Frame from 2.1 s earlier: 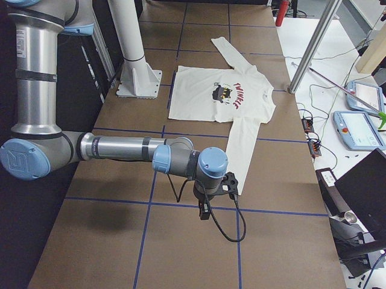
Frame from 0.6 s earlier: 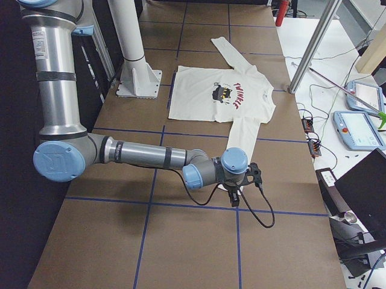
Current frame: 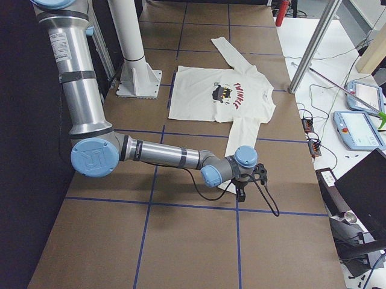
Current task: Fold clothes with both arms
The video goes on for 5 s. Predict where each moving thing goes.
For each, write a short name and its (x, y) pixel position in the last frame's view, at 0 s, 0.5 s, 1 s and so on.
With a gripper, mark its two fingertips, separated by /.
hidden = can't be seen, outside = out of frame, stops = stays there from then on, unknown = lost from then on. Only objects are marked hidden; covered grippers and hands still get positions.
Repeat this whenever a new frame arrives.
robot's right gripper: (235, 181)/(238, 198) (229, 181)/(231, 198) (227, 181)/(229, 196) (228, 182)/(230, 191) (231, 183)/(232, 184) (238, 164)/(238, 164) (247, 111)/(247, 112) (238, 64)/(238, 64) (221, 56)/(221, 56) (218, 59)/(218, 60) (212, 56)/(214, 62)

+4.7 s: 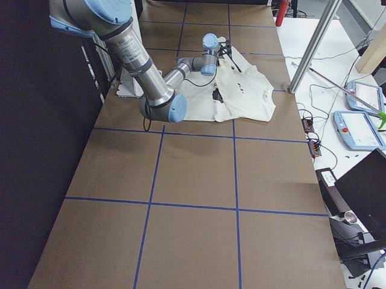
robot's left gripper: outside outside (230, 1)/(229, 6) (225, 19)/(227, 24) (218, 31)/(221, 35) (217, 35)/(220, 40) (217, 37)/(220, 41) (218, 38)/(220, 41) (218, 38)/(219, 41) (218, 40)/(219, 40) (221, 40)/(221, 40)
robot's right gripper: (216, 60)/(217, 61) (212, 53)/(214, 62) (223, 57)/(224, 69) (235, 88)/(237, 99) (240, 112)/(243, 125) (240, 117)/(243, 131) (240, 117)/(243, 131) (240, 117)/(243, 131) (240, 117)/(243, 131) (240, 117)/(242, 131) (236, 121)/(239, 135)

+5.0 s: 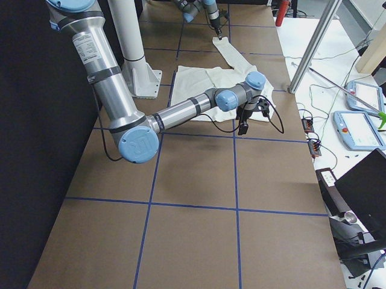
robot's left gripper: (220, 40)/(220, 40) (230, 42)/(231, 42) (235, 40)/(235, 40) (231, 55)/(231, 55) (229, 81)/(230, 81) (219, 101)/(219, 101) (211, 106)/(213, 109) (213, 95)/(216, 100) (215, 71)/(216, 77) (209, 50)/(208, 57) (207, 45)/(206, 52)
robot's right gripper: (237, 121)/(239, 135) (227, 132)/(228, 148) (220, 142)/(219, 158) (219, 144)/(218, 160) (219, 145)/(218, 161) (219, 145)/(218, 162) (220, 143)/(218, 159) (220, 135)/(219, 151) (215, 121)/(212, 135) (195, 107)/(191, 119) (178, 107)/(174, 118)

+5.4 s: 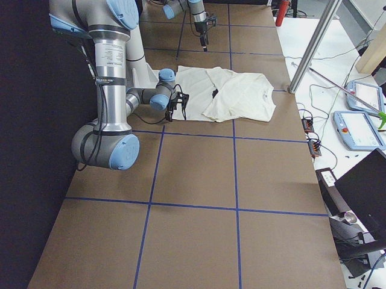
white long-sleeved shirt: (221, 95) (221, 95) (221, 95) (221, 95) (222, 95) (222, 95) (222, 95) (222, 95) (221, 94) (218, 93) (211, 90)
robot's left gripper: (207, 45)/(206, 52) (207, 45)/(206, 51) (207, 45)/(206, 52) (203, 48)/(203, 54) (184, 57)/(186, 63) (180, 63)/(182, 69) (180, 65)/(181, 70) (178, 67)/(179, 71) (178, 69)/(178, 70) (178, 66)/(178, 67) (170, 60)/(170, 61)
robot's right gripper: (175, 110)/(171, 121) (174, 114)/(171, 122) (172, 118)/(171, 119) (172, 113)/(172, 113) (173, 110)/(173, 110) (174, 108)/(173, 108) (174, 107)/(174, 107) (175, 106)/(175, 107) (175, 107)/(175, 107) (176, 107)/(176, 107) (168, 102)/(168, 102)

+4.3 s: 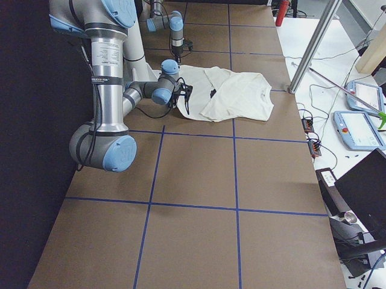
white long-sleeved shirt: (221, 94) (214, 92) (208, 89) (207, 88) (212, 89) (217, 89) (221, 89) stops
robot's left gripper: (178, 68)/(178, 68) (176, 64)/(176, 64) (159, 56)/(159, 56) (161, 53)/(161, 54) (178, 47)/(178, 48) (200, 45)/(200, 46) (222, 53)/(223, 53) (228, 58)/(229, 58) (230, 60)/(231, 60) (232, 60)/(232, 60) (232, 52)/(235, 57)
robot's right gripper: (175, 107)/(175, 107) (173, 104)/(173, 105) (161, 98)/(160, 99) (163, 94)/(163, 94) (185, 97)/(185, 97) (216, 97)/(216, 97) (238, 102)/(238, 102) (244, 104)/(244, 105) (246, 104)/(245, 104) (245, 104)/(244, 106) (244, 98)/(239, 108)

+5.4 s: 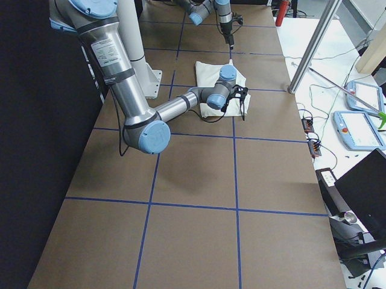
white long-sleeved shirt: (222, 90) (222, 90) (222, 90) (222, 90) (222, 90) (221, 90) (212, 94) (201, 99) (195, 102) stops
robot's left gripper: (227, 44)/(231, 50) (226, 43)/(229, 49) (225, 43)/(229, 49) (225, 43)/(229, 49) (225, 44)/(228, 49) (225, 44)/(229, 49) (225, 44)/(229, 49) (222, 45)/(226, 51) (207, 57)/(211, 63) (193, 68)/(197, 73) (194, 70)/(198, 75)
robot's right gripper: (230, 98)/(225, 111) (214, 107)/(209, 119) (210, 105)/(206, 116) (207, 109)/(203, 119) (206, 112)/(203, 118) (204, 114)/(204, 114) (179, 115)/(179, 115) (154, 105)/(154, 108) (171, 91)/(167, 101) (187, 83)/(181, 96) (189, 82)/(184, 96)

